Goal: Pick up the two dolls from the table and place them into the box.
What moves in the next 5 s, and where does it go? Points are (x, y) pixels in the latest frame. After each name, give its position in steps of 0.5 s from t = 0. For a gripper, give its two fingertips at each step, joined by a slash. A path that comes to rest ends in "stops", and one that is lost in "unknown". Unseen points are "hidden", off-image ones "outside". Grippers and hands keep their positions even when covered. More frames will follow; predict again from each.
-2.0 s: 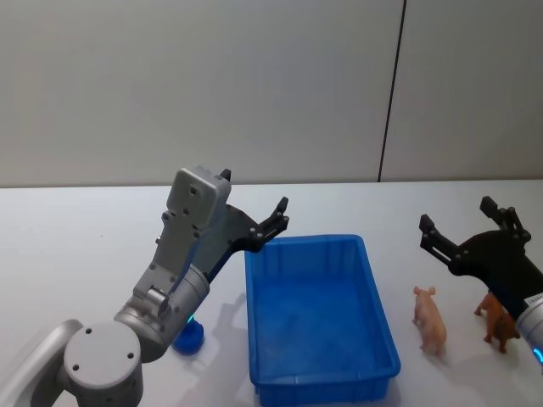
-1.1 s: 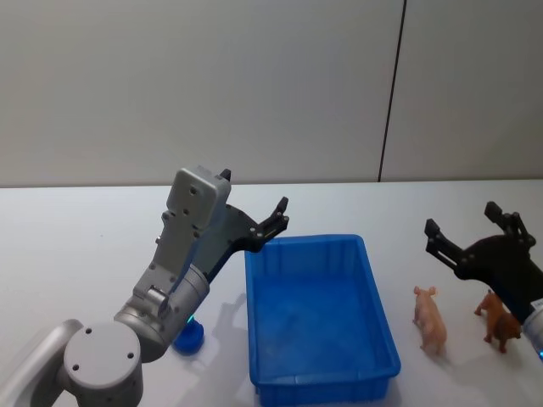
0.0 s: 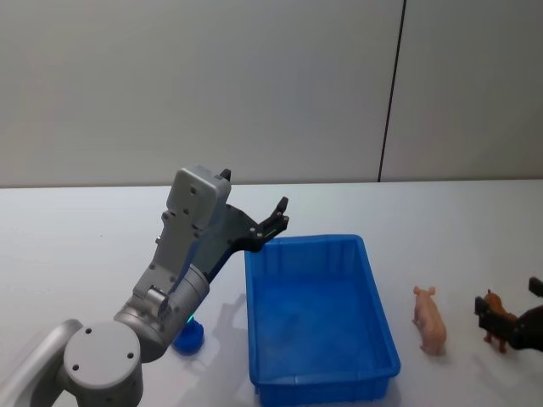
brown toy cow: (500, 321) (500, 321) (500, 321) (474, 289) (448, 257) (404, 239) (336, 276) (314, 349) stops
robot's right gripper: (478, 306)/(529, 287) (481, 331)/(530, 312) (482, 335)/(517, 321) (485, 317)/(506, 308) (458, 268)/(479, 257) (399, 252)/(418, 238) (327, 283)/(347, 265) (315, 298)/(351, 265) (365, 294)/(408, 262) (415, 311)/(460, 286) (418, 331)/(462, 308)

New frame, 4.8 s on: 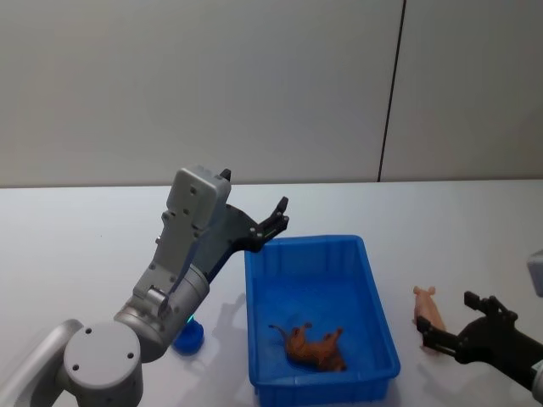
pink toy pig: (429, 321) (429, 321) (427, 319) (417, 302) (387, 274) (352, 244) (332, 290) (329, 303) stops
robot's left gripper: (228, 171)/(282, 199) (228, 171)/(282, 199) (228, 171)/(282, 199) (228, 171)/(282, 199) (228, 171)/(282, 199) (228, 171)/(282, 199) (228, 171)/(282, 199) (228, 171)/(282, 199) (227, 172)/(281, 199) (201, 200)/(255, 225) (170, 252)/(224, 274)
robot's right gripper: (420, 325)/(465, 301) (412, 337)/(455, 315) (409, 339)/(443, 323) (414, 323)/(430, 316) (401, 280)/(418, 271) (357, 257)/(374, 245) (305, 288)/(337, 260) (331, 292)/(370, 259) (381, 298)/(421, 267) (397, 301)/(438, 270) (402, 302)/(443, 271)

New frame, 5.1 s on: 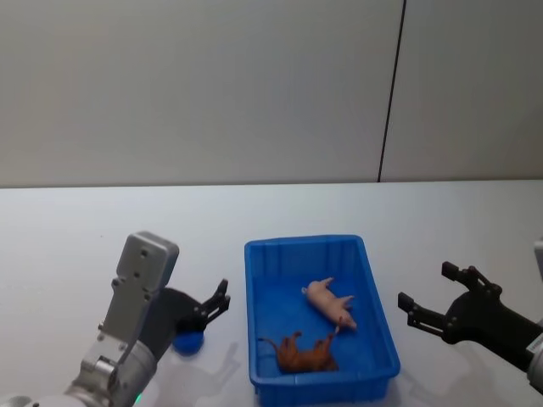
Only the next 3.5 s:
small round blue toy: (187, 333) (187, 333) (187, 332) (187, 325) (186, 319) (204, 263) (263, 221) (267, 271)
robot's left gripper: (168, 261)/(222, 282) (165, 292)/(216, 311) (164, 308)/(213, 326) (171, 319)/(206, 332) (177, 308)/(201, 318) (199, 255)/(219, 264) (257, 211)/(279, 223) (269, 190)/(313, 217)

